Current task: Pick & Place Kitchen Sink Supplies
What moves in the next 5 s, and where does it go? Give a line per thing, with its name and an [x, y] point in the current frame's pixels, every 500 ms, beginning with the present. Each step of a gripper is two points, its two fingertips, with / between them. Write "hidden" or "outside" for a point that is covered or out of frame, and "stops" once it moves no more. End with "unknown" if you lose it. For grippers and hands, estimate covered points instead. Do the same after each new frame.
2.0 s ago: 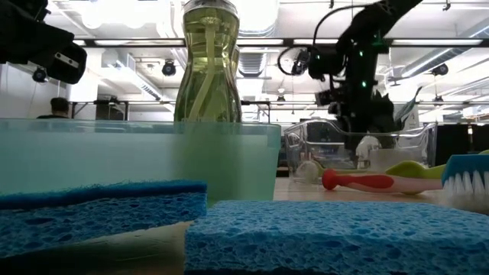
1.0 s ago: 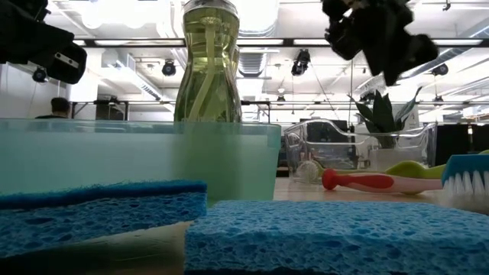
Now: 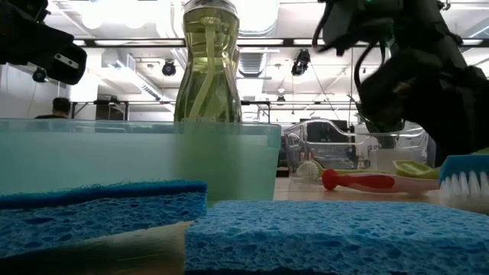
green dish brush: [445, 168] [451, 160] [457, 167] [461, 171] [455, 156] [438, 125] [405, 69] [375, 95] [351, 121] [353, 147] [351, 163]
robot's right gripper: [468, 169]/[480, 170] [440, 152]/[450, 154] [440, 155]/[463, 158] [469, 176]/outside [473, 177]/[475, 177] [476, 110]/[476, 111] [403, 75]/[402, 76] [357, 89]/[356, 89] [354, 126]/[353, 126] [358, 155]/[357, 155] [354, 169]/[352, 168]

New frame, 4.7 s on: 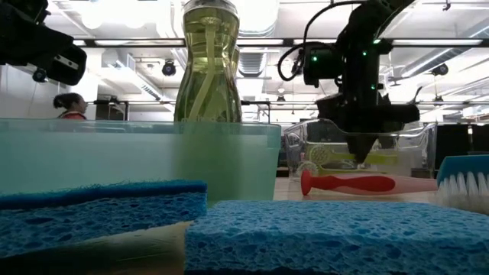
green dish brush: [354, 157] [349, 167] [346, 173] stops
red bottle brush: [401, 184] [401, 184] [401, 184] [401, 184] [401, 184] [401, 184] [401, 184] [401, 184] [401, 184] [399, 156] [374, 98]
robot's right gripper: [357, 162]/[356, 162] [357, 173]/[353, 172] [340, 142]/[336, 140] [324, 88]/[325, 93] [354, 52]/[355, 65] [380, 109]/[380, 123] [393, 163]/[394, 171] [393, 188]/[394, 193] [390, 191]/[391, 193] [386, 161]/[386, 164] [345, 84]/[345, 86]

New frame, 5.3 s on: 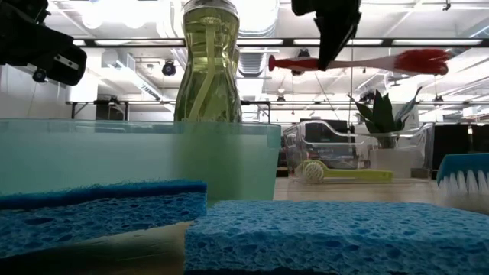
red bottle brush: [358, 63] [354, 94] [358, 118] [354, 129] [358, 141] [362, 157] [364, 163] stops
robot's right gripper: [323, 69]/[324, 70] [325, 97]/[326, 96] [331, 124]/[332, 123] [325, 128]/[326, 127] [333, 146]/[333, 145] [331, 147]/[332, 144] [314, 108]/[315, 108] [341, 60]/[332, 70] [427, 79]/[399, 91] [467, 133]/[430, 141] [470, 129]/[437, 137]

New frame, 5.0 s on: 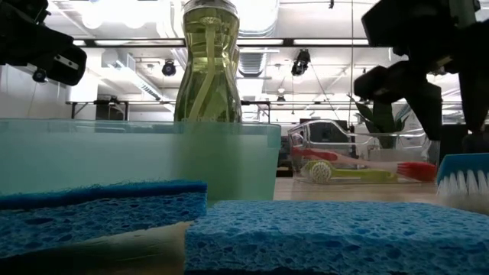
blue dish brush: [475, 182] [475, 182] [475, 182] [475, 182] [459, 183] [441, 164] [419, 125] [387, 101] [355, 76] [352, 94] [360, 127]
robot's right gripper: [470, 129]/[437, 137] outside/[463, 140] outside/[457, 169] outside/[453, 194] [487, 207]/[469, 206] [481, 189]/[467, 189] [436, 129]/[426, 131] [385, 76]/[378, 79] [338, 58]/[335, 59] [351, 95]/[349, 95] [359, 134]/[357, 134]

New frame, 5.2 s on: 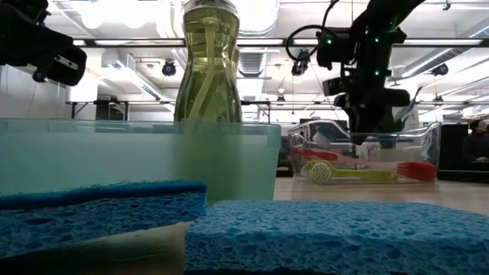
blue dish brush: [361, 137] [366, 155] [372, 159] [377, 162] stops
robot's right gripper: [357, 143]/[355, 143] [361, 154]/[357, 153] [337, 122]/[336, 121] [313, 64]/[320, 72] [315, 26]/[322, 38] [331, 12]/[334, 24] [331, 12]/[333, 25] [338, 4]/[339, 16] [335, 4]/[335, 10] [343, 3]/[343, 3] outside

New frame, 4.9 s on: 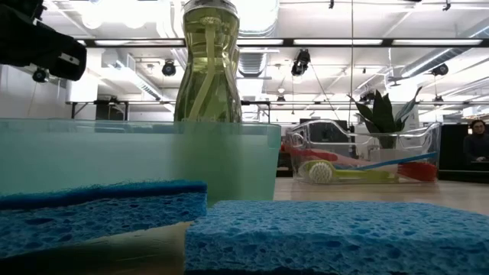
robot's left gripper: [69, 45]/[69, 45] [72, 31]/[72, 31] outside outside outside [30, 17]/outside outside outside outside outside outside
robot's right gripper: outside outside outside [362, 8]/[362, 8] [356, 12]/[356, 12] [360, 26]/[360, 26] [369, 26]/[369, 26] [378, 32]/[378, 32] [388, 28]/[388, 28] stops

